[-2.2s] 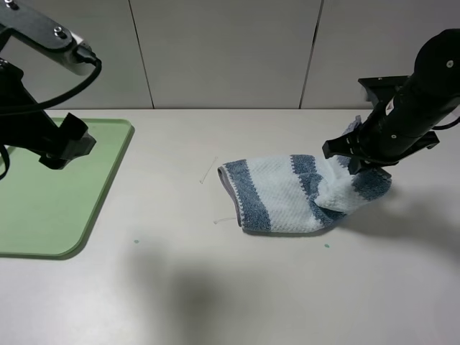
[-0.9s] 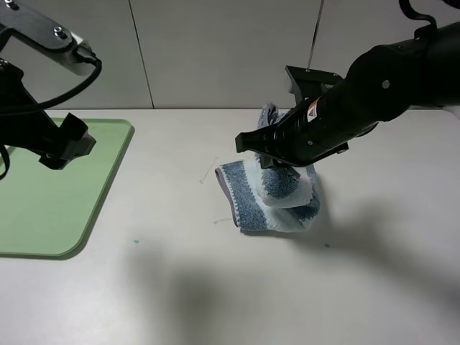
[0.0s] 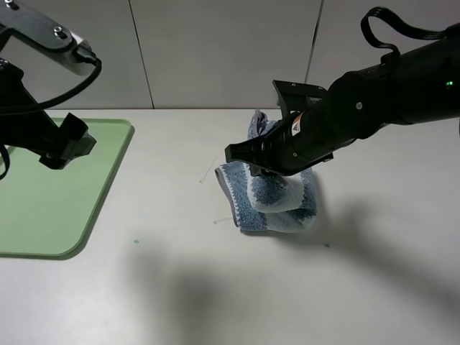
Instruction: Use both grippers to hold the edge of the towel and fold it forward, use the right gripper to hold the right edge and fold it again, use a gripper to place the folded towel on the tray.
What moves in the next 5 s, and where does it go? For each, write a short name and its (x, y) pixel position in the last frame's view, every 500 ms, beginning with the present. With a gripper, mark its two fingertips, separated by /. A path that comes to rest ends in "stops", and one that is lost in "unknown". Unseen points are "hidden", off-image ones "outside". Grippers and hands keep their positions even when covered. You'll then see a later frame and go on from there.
blue and white striped towel: (267, 185) (273, 190) stops
right gripper: (254, 174)/(255, 165) (245, 182)/(256, 168) (231, 187)/(251, 169) (219, 180)/(243, 162) (243, 168)/(257, 155) (294, 180)/(289, 171) (315, 188)/(309, 178) (352, 199)/(344, 187) (409, 220)/(402, 207) (459, 231)/(458, 217) outside

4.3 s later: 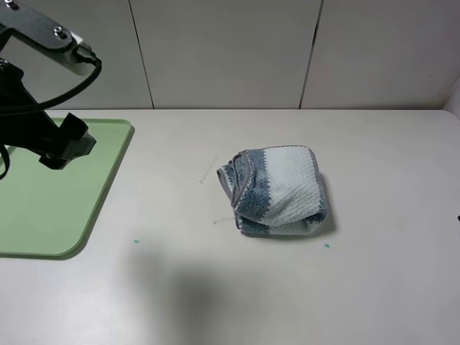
left gripper: (96, 142)/(89, 152) (96, 142)/(89, 152) (96, 142)/(89, 152) (96, 142)/(89, 152) (96, 142)/(89, 152) (96, 142)/(90, 152) (118, 139)/(113, 149) (153, 134)/(149, 144) (216, 140)/(196, 152) (227, 153)/(173, 181) (237, 172)/(186, 202)

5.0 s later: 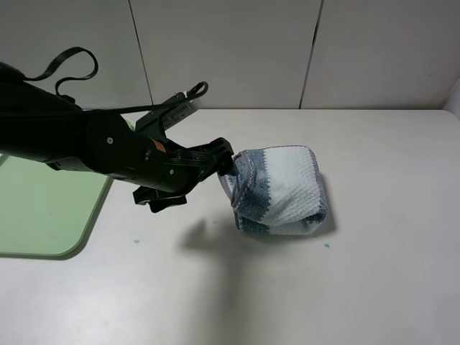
blue and white striped towel: (275, 190) (276, 190) (277, 190) (280, 190) (277, 190) (277, 190) (276, 190) (261, 194) (227, 182) (195, 174) (156, 170)
left gripper: (236, 172)/(185, 202) (250, 179)/(199, 207) (264, 185)/(213, 213) (272, 185)/(226, 211) (260, 190)/(239, 204) (256, 193)/(247, 200) (254, 196)/(246, 202) (237, 191)/(229, 196) (200, 168)/(193, 172) (170, 155)/(163, 160) (130, 153)/(123, 157)

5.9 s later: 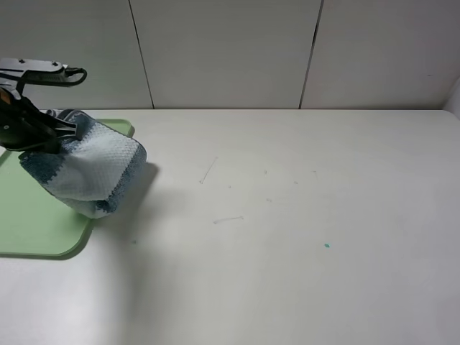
blue and white striped towel: (84, 163) (65, 163) (54, 160) (51, 161) (51, 168) (50, 174) stops
left gripper: (56, 148)/(49, 152) (32, 153)/(25, 157) (17, 148)/(10, 153) (19, 150)/(9, 154) (26, 158)/(7, 164) (40, 164)/(0, 174) (42, 166)/(0, 176) (33, 152)/(0, 163) outside outside outside

